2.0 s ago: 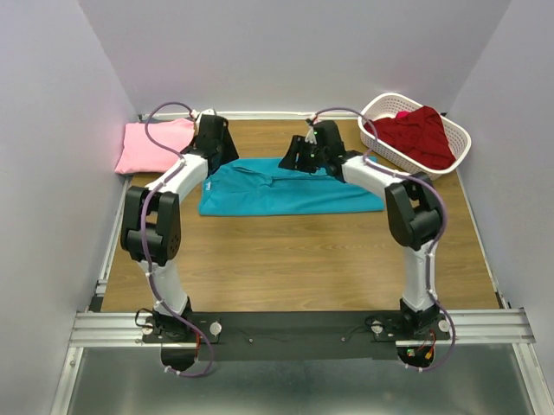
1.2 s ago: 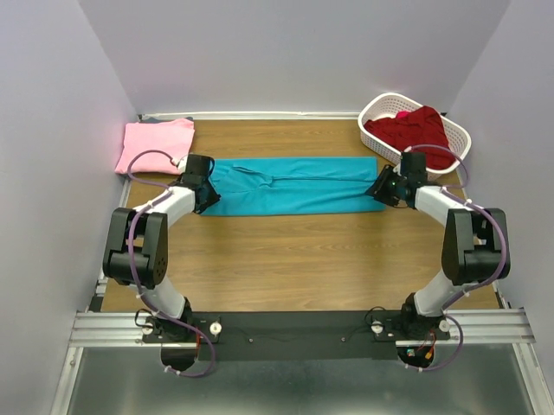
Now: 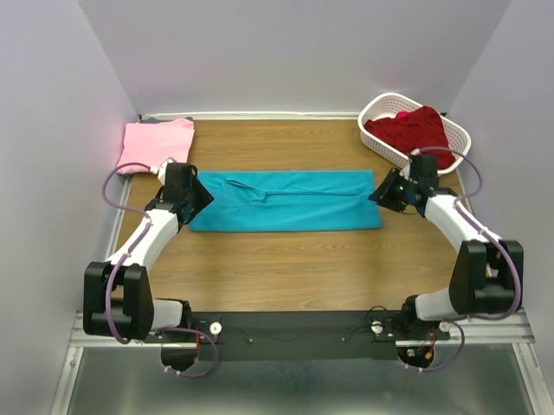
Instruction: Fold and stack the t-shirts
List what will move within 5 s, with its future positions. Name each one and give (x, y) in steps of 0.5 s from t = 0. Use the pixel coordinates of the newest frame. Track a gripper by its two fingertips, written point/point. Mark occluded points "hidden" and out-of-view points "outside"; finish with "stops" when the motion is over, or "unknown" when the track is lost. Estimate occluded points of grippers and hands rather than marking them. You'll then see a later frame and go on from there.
robot's left gripper: (199, 206)/(210, 197) (207, 223)/(213, 218) (206, 215)/(214, 209) (219, 187)/(227, 181) (230, 181)/(240, 173) (242, 166)/(250, 159) (234, 161)/(243, 154) (225, 197)/(233, 193) (233, 185)/(240, 182) (239, 162)/(248, 160) (230, 154)/(248, 148)
robot's right gripper: (371, 198)/(378, 202) (359, 209)/(366, 212) (370, 223)/(378, 228) (364, 215)/(374, 219) (361, 215)/(371, 219) (360, 217)/(371, 220) (348, 221)/(359, 223) (335, 226)/(347, 226) (327, 240)/(339, 237) (290, 270)/(300, 265) (312, 242)/(329, 235)

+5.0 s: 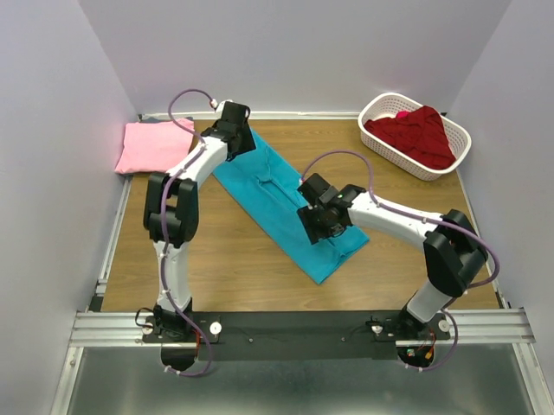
teal t-shirt: (285, 208) (285, 208) (285, 206) (280, 198) stops
robot's left gripper: (230, 154)/(248, 148) (246, 178)/(261, 173) (253, 167)/(266, 164) (264, 154)/(277, 153) (269, 148)/(288, 145) (238, 135)/(260, 129) (229, 235)/(251, 232) (236, 248)/(257, 246) (238, 256)/(258, 254) (243, 261)/(258, 260) (248, 267)/(255, 266)
robot's right gripper: (312, 242)/(329, 235) (325, 252)/(341, 245) (316, 264)/(330, 257) (274, 269)/(289, 264) (275, 263)/(294, 256) (307, 253)/(325, 250) (313, 259)/(326, 258) (314, 263)/(324, 262) (318, 267)/(318, 267) stops

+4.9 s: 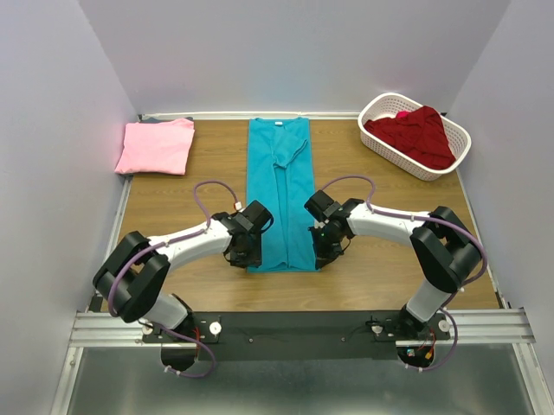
teal t-shirt: (281, 195) (280, 197) (279, 199) (278, 201) (277, 180) (276, 168) (276, 165) (276, 164) (275, 161) stops
robot's left gripper: (246, 266)/(257, 266) (248, 268)/(253, 267) (246, 270)/(251, 270) (248, 272)/(248, 272) (247, 230)/(247, 230) (240, 190)/(240, 190) (243, 183)/(243, 183) (242, 185)/(242, 185) (240, 172)/(240, 172) (241, 177)/(241, 177) (229, 172)/(242, 169)
robot's right gripper: (317, 267)/(317, 267) (317, 267)/(317, 267) (317, 267)/(317, 267) (317, 267)/(317, 267) (312, 220)/(312, 220) (311, 187)/(311, 187) (312, 183)/(312, 183) (312, 182)/(312, 182) (310, 171)/(310, 171) (309, 174)/(309, 174) (309, 171)/(317, 168)

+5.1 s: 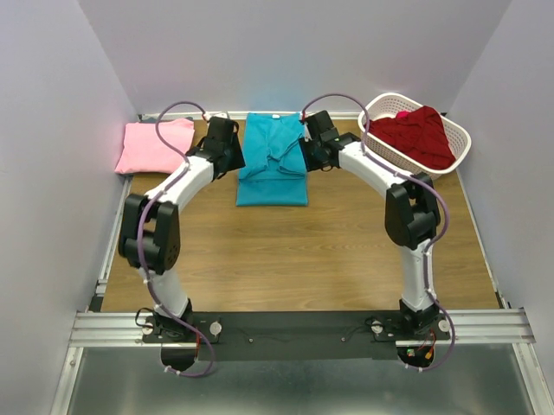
teal t-shirt: (274, 160) (274, 160) (274, 160) (276, 169) (277, 185) (278, 191) (278, 191) (279, 189) (281, 184) stops
robot's left gripper: (229, 166)/(240, 163) (251, 196)/(251, 196) (253, 200)/(253, 200) (265, 209)/(265, 209) (267, 225)/(267, 225) (268, 219)/(268, 219) (247, 182)/(247, 182) (244, 198)/(244, 198) (248, 197)/(248, 197) (247, 197)/(247, 197) (266, 209)/(266, 209)
robot's right gripper: (307, 168)/(313, 166) (277, 179)/(277, 179) (277, 179)/(277, 179) (296, 153)/(298, 153) (302, 209)/(304, 208) (305, 220)/(306, 220) (304, 217)/(306, 216) (300, 184)/(301, 184) (303, 190)/(304, 190) (310, 184)/(311, 185) (309, 214)/(310, 214)

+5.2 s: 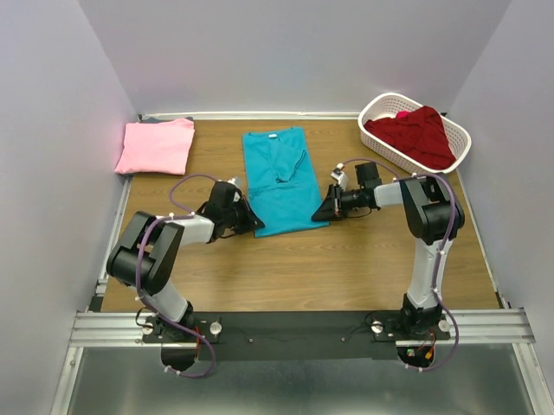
robot's left gripper: (264, 224)/(264, 224) (252, 212)/(253, 211) (205, 184)/(210, 182) (176, 190)/(192, 183) (176, 190)/(192, 182) (198, 191)/(215, 186) (235, 217)/(252, 215) (236, 222)/(254, 219) (236, 225)/(253, 222) (236, 231)/(253, 228) (244, 232)/(261, 228)
robot's right gripper: (313, 218)/(313, 219) (296, 215)/(297, 215) (275, 232)/(275, 232) (264, 218)/(264, 218) (252, 235)/(252, 235) (263, 210)/(266, 210) (317, 215)/(328, 214) (322, 222)/(331, 222) (321, 221)/(330, 220) (321, 222)/(323, 221) (321, 222)/(321, 222)

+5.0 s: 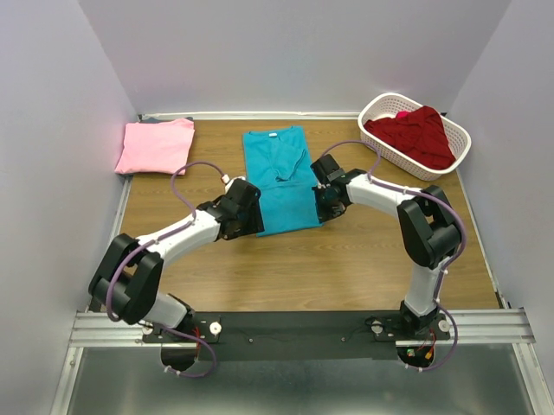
teal t-shirt: (283, 182) (283, 182) (283, 182) (286, 188) (293, 216) (297, 240) (293, 227) (286, 216) (288, 219) (293, 233) (297, 228)
robot's left gripper: (244, 232)/(261, 228) (247, 235)/(262, 232) (255, 233)/(261, 232) (262, 232)/(262, 232) (271, 275)/(271, 275) (279, 298)/(279, 298) (261, 241)/(261, 241) (249, 224)/(249, 224) (249, 221)/(249, 221) (258, 232)/(258, 232) (261, 228)/(261, 228)
robot's right gripper: (321, 222)/(321, 222) (321, 222)/(321, 222) (321, 222)/(321, 222) (322, 222)/(322, 222) (342, 253)/(342, 253) (355, 254)/(355, 254) (326, 201)/(326, 201) (310, 194)/(310, 194) (311, 202)/(311, 202) (321, 220)/(321, 220) (325, 219)/(325, 219)

